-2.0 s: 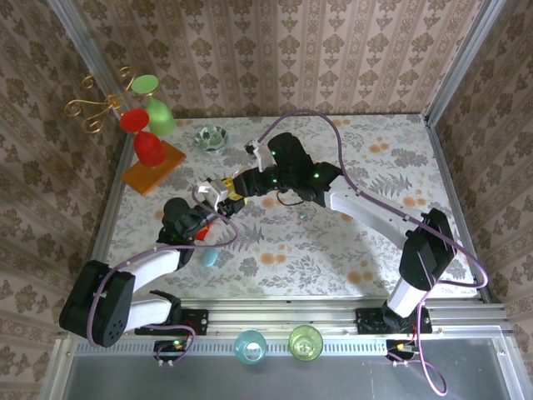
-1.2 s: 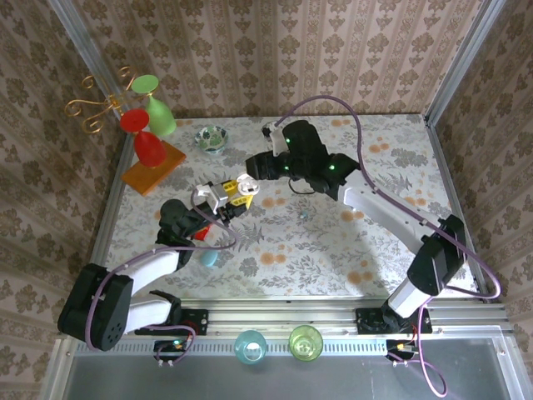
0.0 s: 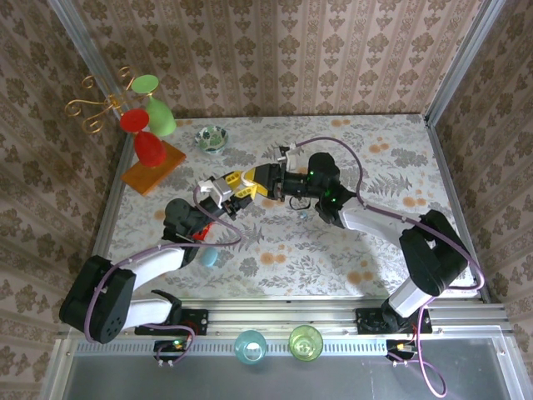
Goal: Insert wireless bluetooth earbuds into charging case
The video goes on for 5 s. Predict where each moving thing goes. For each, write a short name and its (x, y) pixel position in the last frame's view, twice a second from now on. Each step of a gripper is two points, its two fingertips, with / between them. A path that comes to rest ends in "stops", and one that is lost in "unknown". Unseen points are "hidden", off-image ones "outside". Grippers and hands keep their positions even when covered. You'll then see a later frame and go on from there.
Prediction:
white charging case: (249, 177) (253, 177) hidden (298, 173) stops
blue charging case: (209, 257) (209, 257) (209, 257) (209, 257) (209, 257) hidden hidden hidden hidden hidden (272, 210)
robot's left gripper: (248, 175)/(255, 183) (242, 171)/(256, 189) (235, 188)/(256, 214) (233, 195)/(254, 219) (215, 197)/(242, 209) (201, 235)/(229, 234) (202, 256)/(225, 254) (208, 256)/(220, 256) (226, 239)/(237, 241) (261, 204)/(269, 213) (270, 203)/(276, 214)
robot's right gripper: (247, 176)/(249, 181) (251, 174)/(252, 178) (281, 166)/(287, 169) (293, 169)/(298, 172) (304, 165)/(322, 172) (310, 157)/(330, 162) (309, 159)/(329, 164) (310, 160)/(329, 165) (304, 162)/(321, 167) (281, 190)/(291, 197) (270, 203)/(273, 206)

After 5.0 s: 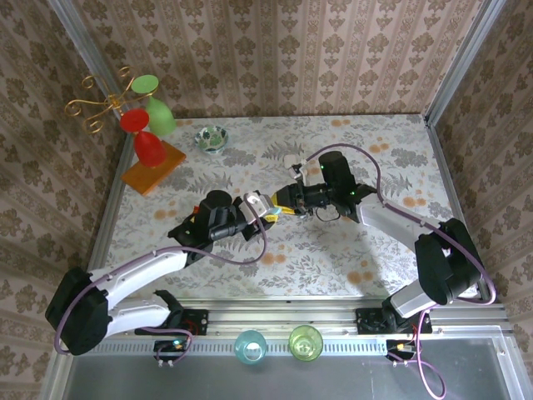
blue charging case: (272, 210) (272, 198) (271, 184) (271, 182) (272, 183) (272, 183) (272, 183) (272, 183) (272, 182) (270, 184) (268, 191)
robot's left gripper: (270, 203)/(276, 214) (262, 191)/(276, 212) (263, 183)/(277, 205) (263, 179)/(273, 193) (270, 177)/(278, 191) (271, 177)/(280, 195) (269, 176)/(280, 197) (270, 179)/(277, 191) (270, 178)/(277, 191) (271, 181)/(276, 192) (265, 189)/(269, 199)
robot's right gripper: (270, 203)/(273, 206) (274, 193)/(275, 196) (274, 177)/(274, 181) (276, 177)/(274, 181) (276, 179)/(275, 183) (276, 179)/(275, 183) (276, 178)/(275, 182) (276, 178)/(275, 182) (277, 178)/(276, 181) (280, 171)/(277, 183) (287, 182)/(296, 176)

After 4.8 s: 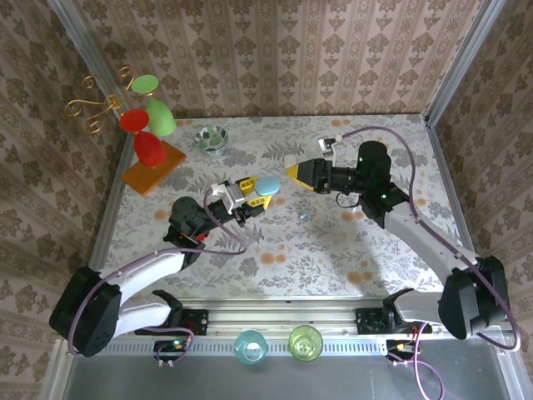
blue charging case: (267, 186) (270, 198) (269, 198) (267, 202) (267, 202) (267, 202) (267, 203) (267, 203) (267, 203) (267, 204) (267, 207)
robot's left gripper: (264, 183)/(270, 193) (267, 196)/(271, 205) (267, 197)/(271, 207) (267, 201)/(270, 210) (267, 203)/(270, 213) (267, 204)/(270, 213) (265, 201)/(268, 210) (266, 201)/(269, 210) (266, 200)/(269, 209) (265, 203)/(268, 212) (267, 209)/(269, 219)
robot's right gripper: (288, 172)/(292, 176) (277, 209)/(286, 190) (276, 203)/(287, 183) (276, 196)/(288, 177) (276, 190)/(290, 173) (276, 188)/(289, 171) (278, 194)/(289, 174) (270, 211)/(278, 187) (270, 208)/(278, 189) (271, 207)/(278, 190) (274, 197)/(281, 182)

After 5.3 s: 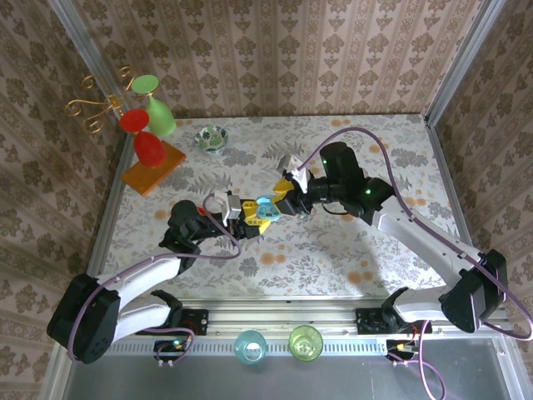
blue charging case: (267, 208) (269, 207) (269, 203) (269, 202) (269, 202) (269, 202) (270, 201) (269, 198) stops
robot's left gripper: (267, 210)/(269, 220) (268, 209)/(270, 219) (268, 200)/(272, 221) (269, 199)/(272, 217) (269, 198)/(272, 215) (269, 198)/(272, 215) (270, 202)/(272, 212) (269, 200)/(271, 210) (265, 197)/(267, 206) stops
robot's right gripper: (271, 199)/(275, 188) (271, 197)/(271, 195) (272, 190)/(272, 189) (272, 190)/(273, 188) (272, 191)/(272, 189) (272, 191)/(272, 190) (272, 190)/(272, 189) (270, 194)/(276, 179) (299, 179)/(313, 163) (337, 179)/(355, 181) (344, 191)/(360, 196)

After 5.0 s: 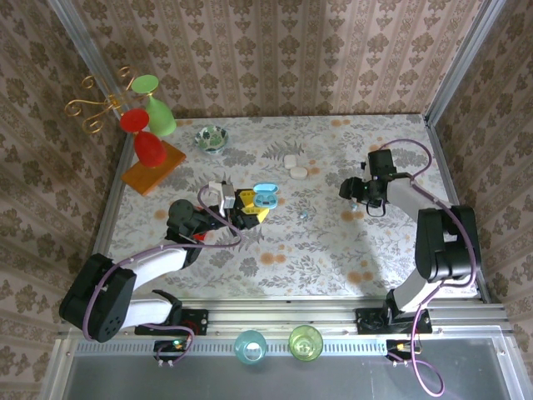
blue charging case: (266, 196) (266, 198) (266, 199) (266, 199) (265, 199) (265, 199) (264, 198) (264, 196) (265, 196) (264, 189) (263, 186)
robot's left gripper: (265, 197)/(267, 207) (265, 201)/(267, 210) (265, 201)/(267, 211) (265, 201)/(267, 211) (264, 201)/(266, 211) (264, 201)/(266, 211) (264, 200)/(266, 210) (263, 197)/(266, 207) (263, 197)/(266, 206) (263, 190)/(268, 199) (261, 186)/(266, 195)
robot's right gripper: (344, 191)/(360, 196) (345, 191)/(358, 197) (343, 195)/(355, 201) (344, 201)/(352, 205) (344, 203)/(349, 206) (345, 206)/(348, 207) (342, 202)/(345, 203) (336, 198)/(338, 198) (334, 202)/(336, 203) (311, 193)/(313, 193) (267, 182)/(269, 182)

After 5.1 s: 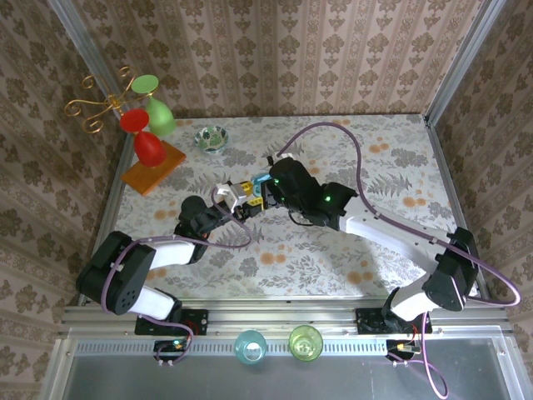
robot's right gripper: (265, 184)/(266, 184) (258, 183)/(260, 183) (253, 185)/(259, 184) (259, 182)/(273, 178) (307, 185)/(320, 185) (300, 205)/(311, 207) (298, 212)/(306, 214) (298, 212)/(305, 214) (297, 210)/(303, 212) stops

